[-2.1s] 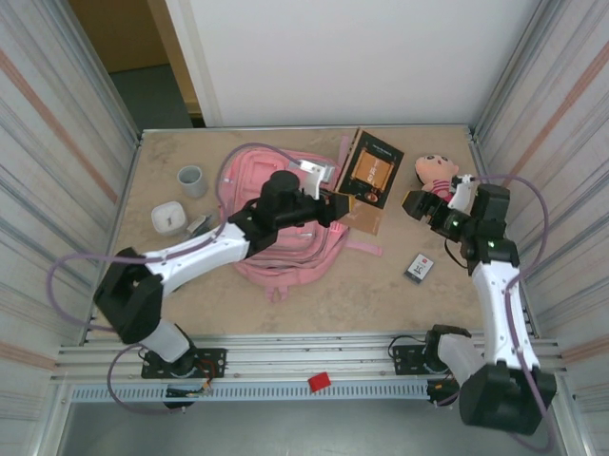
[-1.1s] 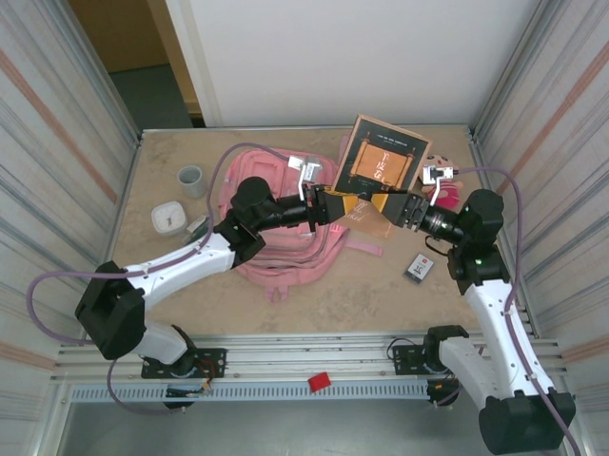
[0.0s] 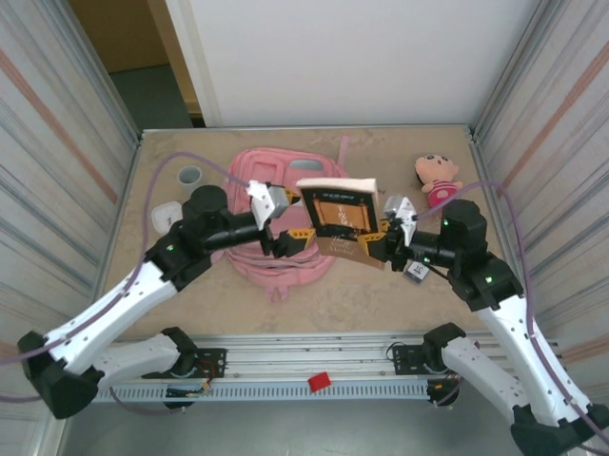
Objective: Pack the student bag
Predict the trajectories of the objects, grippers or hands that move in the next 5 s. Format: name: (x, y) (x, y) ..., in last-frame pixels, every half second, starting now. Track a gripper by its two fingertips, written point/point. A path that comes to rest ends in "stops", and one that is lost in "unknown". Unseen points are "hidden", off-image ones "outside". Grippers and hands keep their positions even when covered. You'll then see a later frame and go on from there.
black and brown book: (344, 221) (316, 256) (324, 240) (333, 223) (343, 205) (361, 201) (363, 207) (362, 212) (366, 210) (420, 195) (382, 232)
pink backpack: (285, 217) (285, 217) (285, 217) (285, 217) (285, 217) (285, 217) (285, 217) (285, 217) (289, 213) (306, 224) (308, 219)
robot's left gripper: (300, 199)/(313, 230) (288, 229)/(294, 262) (290, 244)/(291, 248) (291, 227)/(291, 231) (295, 213)/(296, 223) (262, 223)/(272, 250) (249, 223)/(252, 250) (256, 224)/(256, 251) (261, 239)/(261, 240) (287, 222)/(288, 223) (293, 199)/(293, 199)
robot's right gripper: (359, 236)/(361, 231) (348, 263)/(349, 258) (347, 249)/(356, 224) (366, 228)/(377, 210) (363, 220)/(364, 217) (382, 213)/(385, 211) (381, 222)/(384, 221) (379, 224)/(382, 223) (382, 224)/(385, 222) (425, 208)/(428, 210) (406, 246)/(409, 249)

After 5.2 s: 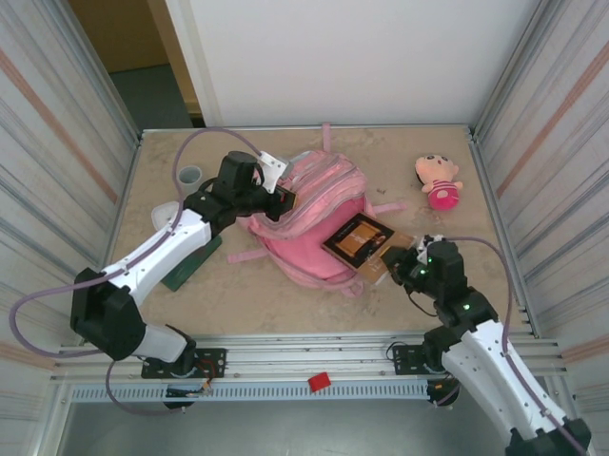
black and brown book: (367, 247) (333, 221) hidden hidden (306, 199) hidden hidden hidden hidden hidden hidden
pink backpack: (309, 218) (309, 213) (310, 211) (311, 210) (311, 210) (310, 211) (310, 212) (309, 213) (307, 214) (310, 207) (314, 200)
robot's left gripper: (296, 195)/(296, 195) (298, 187)/(299, 188) (300, 184)/(301, 184) (300, 183)/(301, 183) (298, 181)/(299, 182) (304, 197)/(305, 198) (322, 249)/(323, 250) (291, 197)/(308, 210) (252, 225)/(269, 227) (246, 228)/(264, 229) (252, 236)/(267, 238)
robot's right gripper: (381, 253)/(382, 256) (342, 231)/(343, 234) (322, 208)/(324, 211) (313, 204)/(314, 208) (322, 214)/(329, 230) (361, 216)/(369, 231) (380, 228)/(397, 236) (329, 247)/(350, 227) (328, 278)/(330, 248) (323, 259)/(323, 258) (331, 220)/(331, 219)

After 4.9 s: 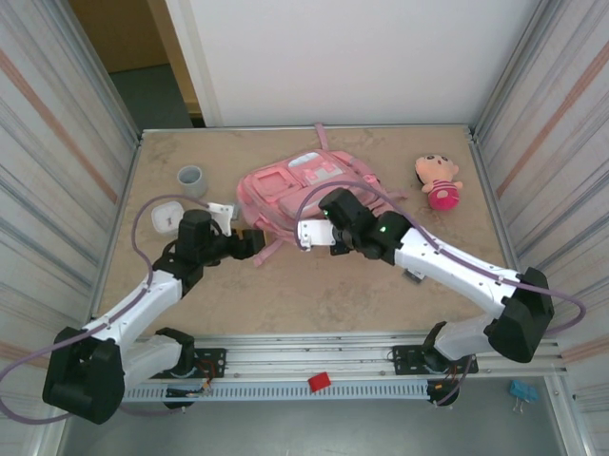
pink backpack: (313, 200) (319, 199) (319, 198) (321, 198) (318, 199) (313, 201) (315, 207) (320, 216) (324, 218) (326, 216) (328, 214)
robot's left gripper: (251, 232)/(266, 234) (256, 244)/(270, 248) (270, 233)/(278, 239) (285, 239)/(287, 240) (291, 241)/(292, 242) (315, 246)/(316, 247) (298, 230)/(305, 256) (296, 220)/(300, 257) (309, 237)/(310, 238) (317, 237)/(318, 238) (322, 234)/(323, 235)
robot's right gripper: (329, 225)/(329, 224) (333, 220)/(333, 218) (334, 220)/(334, 219) (337, 217)/(337, 216) (338, 219)/(339, 217) (337, 224)/(337, 222) (342, 229)/(342, 227) (353, 242)/(353, 240) (357, 244)/(361, 232) (357, 246)/(374, 244) (332, 236)/(351, 238)

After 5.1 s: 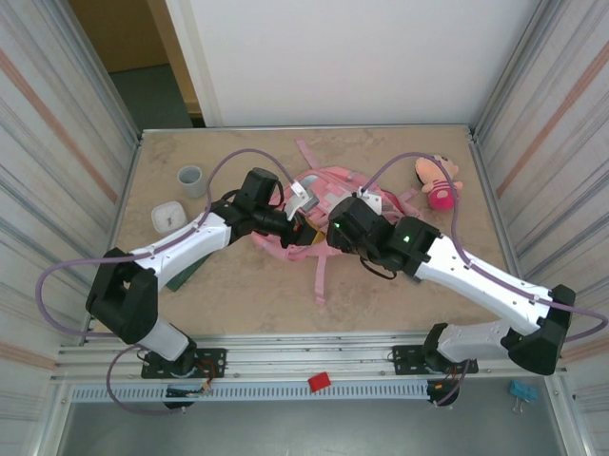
pink backpack: (328, 214) (326, 214) (324, 214) (318, 215) (314, 220) (311, 225) (312, 224) (313, 225) (311, 227) (306, 229) (301, 230)
robot's left gripper: (322, 235)/(323, 236) (321, 234)/(321, 235) (320, 234)/(321, 235) (313, 236)/(314, 237) (290, 226)/(302, 239) (261, 261)/(280, 255) (261, 238)/(278, 227) (265, 279)/(277, 267) (275, 269)/(280, 263) (254, 255)/(255, 254) (244, 256)/(261, 243)
robot's right gripper: (335, 230)/(353, 233) (339, 233)/(348, 234) (343, 236)/(349, 237) (356, 235)/(358, 235) (350, 264)/(352, 264) (327, 284)/(329, 284) (301, 288)/(303, 288) (294, 290)/(296, 290) (285, 291)/(287, 291) (306, 282)/(308, 282) (309, 291)/(310, 291)

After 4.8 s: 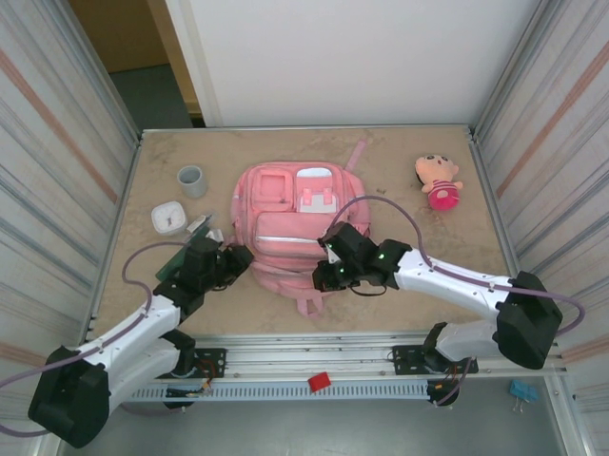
pink backpack: (301, 229) (302, 231) (308, 231) (308, 231) (307, 230) (305, 234) (304, 239) (301, 239) (296, 239) (291, 244) (285, 249)
robot's left gripper: (249, 255)/(252, 252) (255, 253)/(275, 256) (284, 243)/(297, 271) (296, 262)/(301, 288) (294, 270)/(295, 273) (287, 262)/(290, 285) (314, 278)/(314, 291) (302, 277)/(302, 278) (286, 280)/(286, 281) (286, 277)/(287, 290) (315, 261)/(322, 289)
robot's right gripper: (315, 283)/(316, 283) (310, 286)/(311, 286) (316, 285)/(317, 285) (315, 287)/(316, 287) (334, 275)/(335, 275) (340, 282)/(341, 282) (326, 296)/(327, 296) (355, 267)/(356, 268) (368, 249)/(369, 250) (366, 237)/(367, 238) (345, 253)/(346, 253)

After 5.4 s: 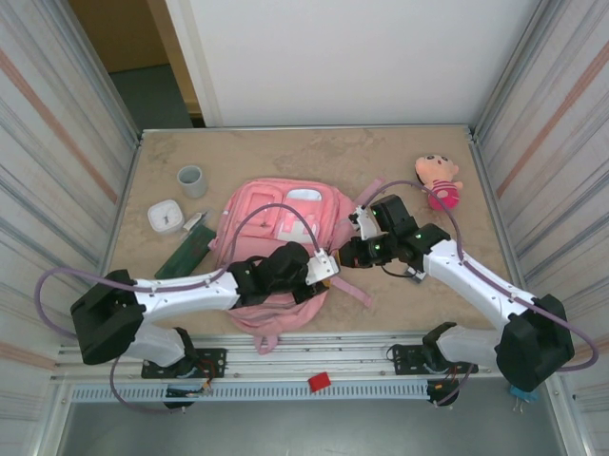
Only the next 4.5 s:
pink backpack: (281, 254) (282, 253) (284, 253) (286, 252) (291, 246) (296, 241) stops
robot's left gripper: (324, 269)/(328, 280) (324, 270)/(324, 270) (292, 241)/(313, 262) (237, 258)/(261, 259) (270, 251)/(292, 252) (250, 245)/(275, 244) (244, 252)/(269, 257) (272, 256)/(291, 274) (303, 253)/(306, 283) (305, 262)/(305, 263)
robot's right gripper: (337, 260)/(338, 260) (348, 250)/(349, 250) (351, 236)/(370, 240) (317, 276)/(336, 279) (338, 239)/(355, 247) (335, 238)/(354, 241) (334, 260)/(353, 266) (328, 248)/(346, 256) (337, 247)/(354, 256) (344, 248)/(360, 255)

